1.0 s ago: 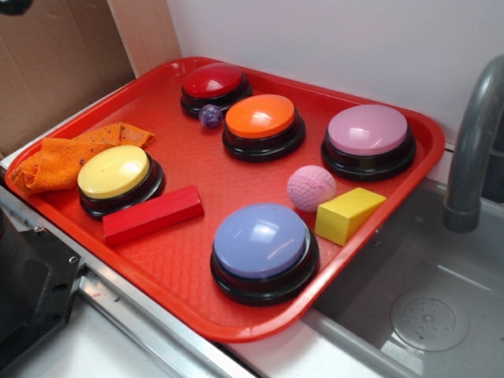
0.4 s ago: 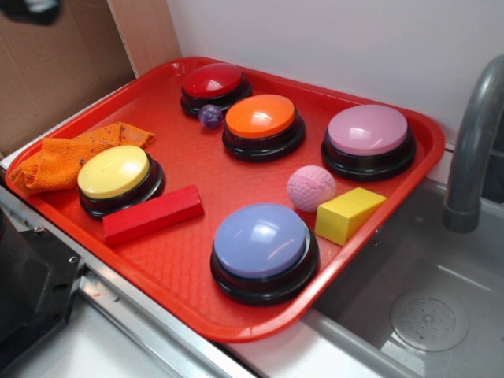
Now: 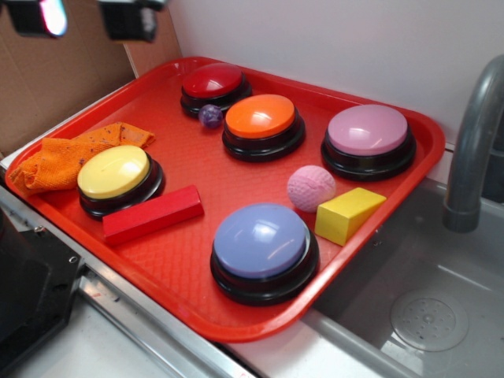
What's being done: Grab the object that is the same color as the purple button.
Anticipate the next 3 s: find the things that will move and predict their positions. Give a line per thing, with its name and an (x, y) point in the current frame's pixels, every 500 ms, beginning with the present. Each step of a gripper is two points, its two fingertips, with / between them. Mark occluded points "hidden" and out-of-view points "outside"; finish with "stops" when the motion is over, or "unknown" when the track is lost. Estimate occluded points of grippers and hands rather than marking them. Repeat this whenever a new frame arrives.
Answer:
robot's right gripper: (58, 39)/(130, 42) (129, 66)/(194, 56) (153, 82)/(207, 65) (179, 109)/(229, 90) (187, 121)/(236, 101) (193, 127)/(231, 111) (189, 121)/(224, 113)

